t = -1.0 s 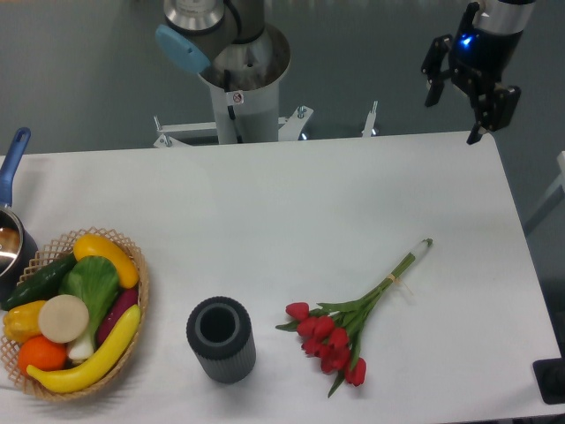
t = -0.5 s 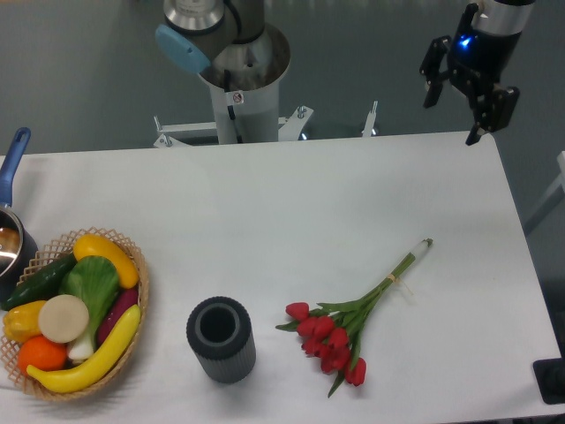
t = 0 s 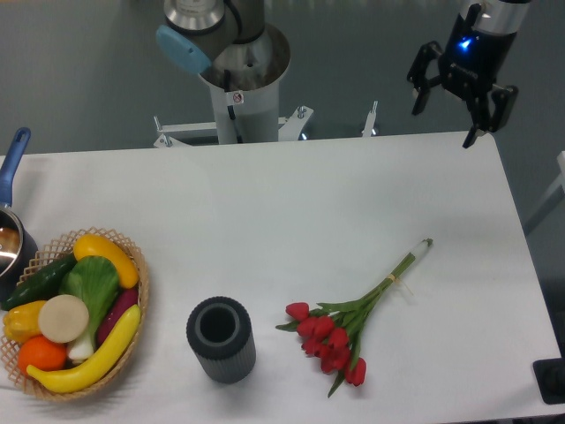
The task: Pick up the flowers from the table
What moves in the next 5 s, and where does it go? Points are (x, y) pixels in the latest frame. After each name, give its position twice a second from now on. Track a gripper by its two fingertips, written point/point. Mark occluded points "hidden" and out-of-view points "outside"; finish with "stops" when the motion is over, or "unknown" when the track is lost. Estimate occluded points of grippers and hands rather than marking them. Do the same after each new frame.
gripper: (466, 144)/(420, 114) (452, 153)/(399, 129) (425, 206)/(371, 188) (411, 234)/(362, 213) (402, 275)/(359, 249) (398, 303)/(357, 275) (394, 309)/(356, 282) (387, 309)/(358, 288) (378, 304)/(367, 296) stops

